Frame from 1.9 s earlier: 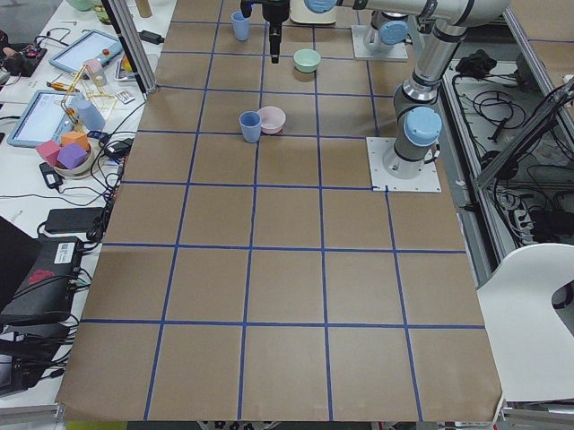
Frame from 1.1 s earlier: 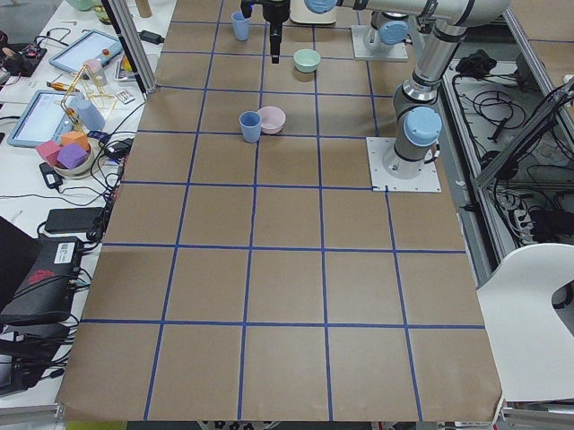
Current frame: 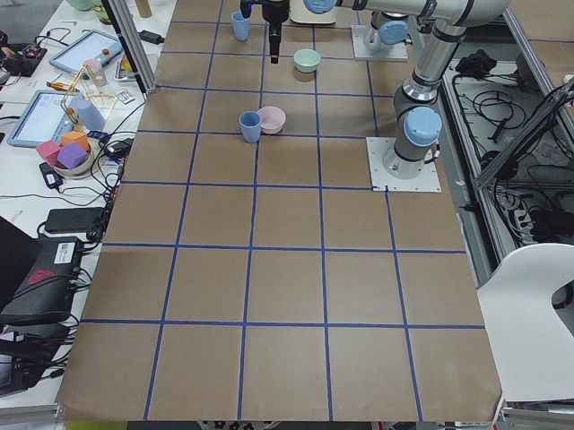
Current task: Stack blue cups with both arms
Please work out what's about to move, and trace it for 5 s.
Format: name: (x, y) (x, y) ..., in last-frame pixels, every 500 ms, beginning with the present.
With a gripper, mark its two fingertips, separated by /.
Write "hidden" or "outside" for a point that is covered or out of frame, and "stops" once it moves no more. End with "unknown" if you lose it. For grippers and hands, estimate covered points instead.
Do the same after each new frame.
blue cup: (250, 126) (250, 126) (250, 126) (250, 126) (250, 126) (247, 127) (265, 106) (284, 85) (302, 76) (314, 79) (315, 82)
blue cup: (240, 25) (240, 25) (240, 25) (240, 25) (240, 25) (240, 25) (241, 25) (242, 25) (244, 23) (247, 14) (254, 4)
robot's left gripper: (275, 64)/(276, 46) (266, 73)/(267, 56) (250, 100)/(252, 82) (248, 117)/(250, 100) (251, 117)/(252, 112) (249, 116)/(249, 116) (242, 91)/(242, 90) (273, 64)/(273, 64) (306, 66)/(306, 65) (312, 69)/(312, 69) (310, 67)/(306, 57)
robot's right gripper: outside outside outside outside outside (235, 10)/outside (241, 17)/(239, 7) (244, 21)/(242, 15) (247, 19)/(246, 18) (247, 8)/(247, 7) outside

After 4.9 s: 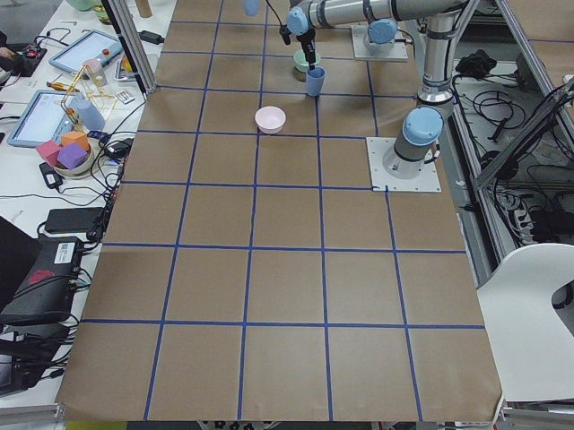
blue cup: (250, 2) (263, 8) (275, 13) (287, 24) (297, 39) (308, 55) (309, 54) (311, 55) (314, 58) (315, 62) (315, 66)
robot's left gripper: (312, 70)/(309, 63) (293, 65)/(289, 51) (265, 76)/(265, 58) (263, 65)/(264, 46) (267, 63)/(268, 46) stops
robot's right gripper: outside outside (269, 2)/(269, 2) (293, 15)/(293, 15) (304, 37)/(304, 36) (308, 49)/(308, 49) (307, 49)/(307, 48) (312, 49)/(312, 48) (316, 53)/(316, 52) stops

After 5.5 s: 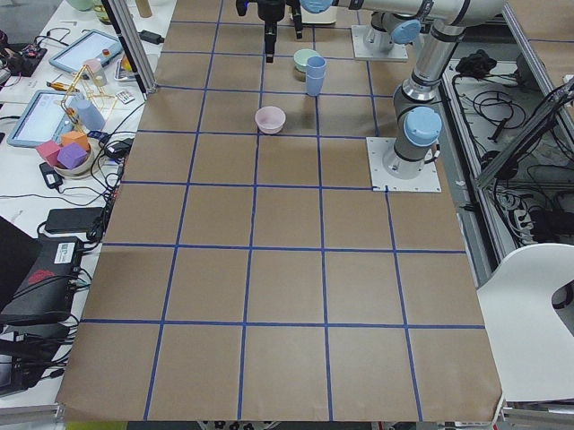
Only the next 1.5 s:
robot's right gripper: (300, 40)/(299, 27) (280, 8)/outside outside outside

